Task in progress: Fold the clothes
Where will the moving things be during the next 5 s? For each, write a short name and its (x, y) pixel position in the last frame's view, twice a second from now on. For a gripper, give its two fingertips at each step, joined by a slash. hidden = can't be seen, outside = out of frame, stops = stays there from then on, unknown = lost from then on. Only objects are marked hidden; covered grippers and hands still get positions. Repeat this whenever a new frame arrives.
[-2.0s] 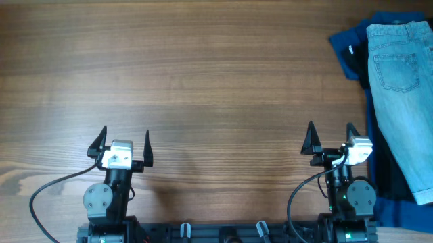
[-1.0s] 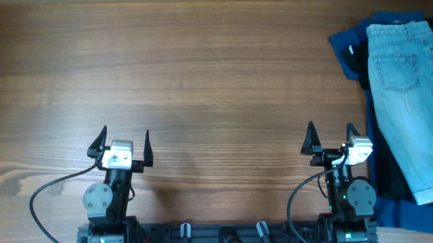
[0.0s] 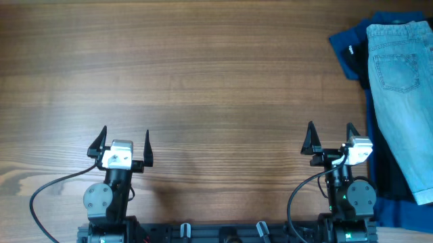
light blue denim shorts: (409, 100) (409, 100) (409, 100) (409, 100) (409, 100) (409, 100) (409, 100) (409, 100) (409, 100) (410, 96) (360, 95)
robot's left gripper: (107, 127)/(145, 130) (107, 127)/(145, 130) (107, 127)/(145, 130) (131, 128)/(165, 139) (123, 107)/(158, 112) (128, 79)/(159, 75) (141, 84)/(169, 79) (145, 86)/(169, 81) (144, 88)/(169, 83) (146, 85)/(167, 81) (144, 72)/(154, 70)
robot's right gripper: (312, 122)/(347, 123) (312, 122)/(347, 123) (314, 120)/(350, 120) (304, 118)/(341, 109) (296, 67)/(331, 60) (296, 34)/(330, 26) (347, 25)/(378, 24) (375, 34)/(400, 39) (368, 43)/(388, 46) (381, 47)/(381, 47) (322, 3)/(322, 3)

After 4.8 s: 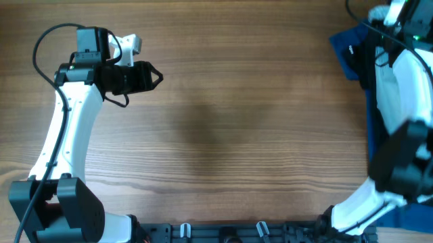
light blue denim shorts: (413, 91) (282, 100) (238, 103) (238, 103) (238, 103) (238, 103) (239, 106) (233, 101) (232, 101) (229, 88) (228, 86)
robot's left gripper: (150, 79)/(162, 77) (115, 70)/(125, 66) (114, 68)/(128, 64) (164, 75)/(182, 74) (153, 68)/(176, 68) (167, 77)/(167, 77) (165, 77)/(165, 77) (161, 69)/(161, 69) (161, 69)/(161, 69) (157, 56)/(157, 56) (147, 49)/(147, 49)
robot's right gripper: (379, 22)/(379, 22) (212, 43)/(218, 40) (215, 62)/(236, 52) (295, 53)/(322, 51) (293, 60)/(318, 57) (296, 57)/(316, 54) (304, 63)/(323, 63) (299, 69)/(318, 69) (298, 71)/(317, 72) (308, 69)/(309, 69) (345, 34)/(345, 34)

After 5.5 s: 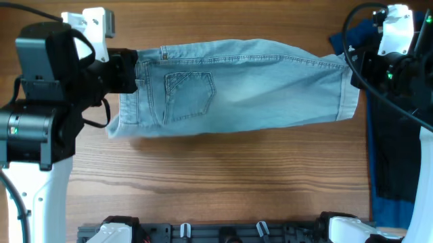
light blue denim shorts: (227, 89) (249, 91) (223, 125) (217, 94) (215, 81) (214, 81) (220, 82) (230, 83) (241, 85) (241, 86) (236, 88)
robot's left gripper: (135, 53)/(135, 53) (127, 76)/(127, 76) (127, 58)/(127, 58) (158, 8)/(158, 8) (136, 31)/(168, 27) (132, 79)/(165, 73) (139, 83)/(173, 80) (142, 86)/(174, 84) (143, 86)/(174, 84) (157, 102)/(178, 100) (169, 115)/(169, 115)
robot's right gripper: (349, 54)/(350, 54) (385, 82)/(386, 82) (393, 56)/(395, 56) outside (283, 26)/(310, 29) (287, 66)/(315, 73) (263, 110)/(285, 111) (270, 126)/(270, 126) (313, 111)/(315, 112) (297, 80)/(313, 84) (292, 77)/(309, 80)

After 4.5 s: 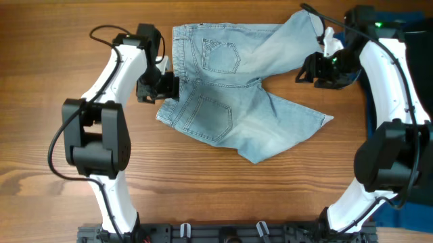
light blue denim shorts: (241, 86) (236, 88) (223, 91) (208, 95) (210, 95) (213, 96) (216, 97) (218, 98) (218, 98) (218, 98) (184, 86)
robot's left gripper: (157, 102)/(178, 100) (169, 115)/(169, 115) (134, 120)/(134, 120) (114, 111)/(133, 99) (130, 75)/(154, 68) (139, 74)/(163, 70) (139, 73)/(160, 69) (146, 60)/(162, 59) (192, 76)/(192, 76) (199, 76)/(199, 76) (157, 58)/(157, 58)
robot's right gripper: (297, 80)/(313, 84) (292, 77)/(309, 80) (291, 71)/(308, 73) (293, 62)/(310, 67) (297, 63)/(310, 70) (300, 73)/(302, 74) (314, 101)/(323, 105) (303, 80)/(320, 85) (306, 74)/(316, 77) stops

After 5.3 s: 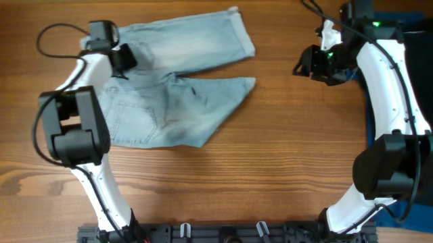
light blue denim shorts: (164, 80) (160, 80) (156, 80) (159, 80) (168, 79) (170, 78) stops
robot's left gripper: (123, 64)/(134, 59) (100, 43)/(130, 27) (111, 57)/(142, 43) (111, 58)/(141, 44) (112, 58)/(142, 45) (111, 59)/(141, 46) (111, 60)/(141, 46) (111, 61)/(141, 47) (110, 62)/(140, 49) (111, 68)/(141, 55) (112, 71)/(142, 58)
robot's right gripper: (293, 72)/(310, 76) (248, 70)/(268, 70) (236, 80)/(242, 79) (242, 57)/(243, 57) (205, 68)/(224, 64) (232, 67)/(252, 67) (223, 77)/(242, 74) (226, 84)/(234, 83) (261, 87)/(263, 87) (271, 84)/(282, 85) (222, 84)/(241, 70)

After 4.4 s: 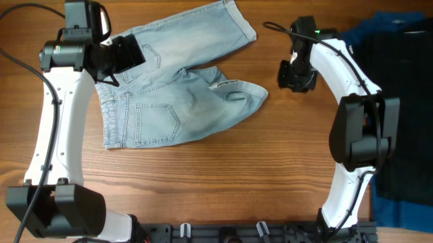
light blue denim shorts: (173, 78) (173, 78) (173, 78) (173, 78) (173, 78) (176, 78) (182, 77) (185, 76) (185, 77) (188, 79) (189, 85)
robot's left gripper: (110, 67)/(141, 54) (112, 71)/(142, 58) (112, 71)/(142, 58) (112, 71)/(142, 58) (112, 71)/(142, 57) (111, 70)/(142, 56) (111, 67)/(142, 54) (131, 105)/(142, 99) (159, 134)/(159, 134) (149, 135)/(149, 135) (120, 136)/(121, 134)
robot's right gripper: (281, 87)/(292, 89) (226, 83)/(245, 71) (218, 86)/(225, 77) (231, 80)/(239, 73) (217, 91)/(223, 74) (229, 77)/(229, 77) (279, 58)/(298, 58) (277, 87)/(277, 87) (272, 99)/(272, 99) (283, 116)/(283, 116) (285, 132)/(285, 132)

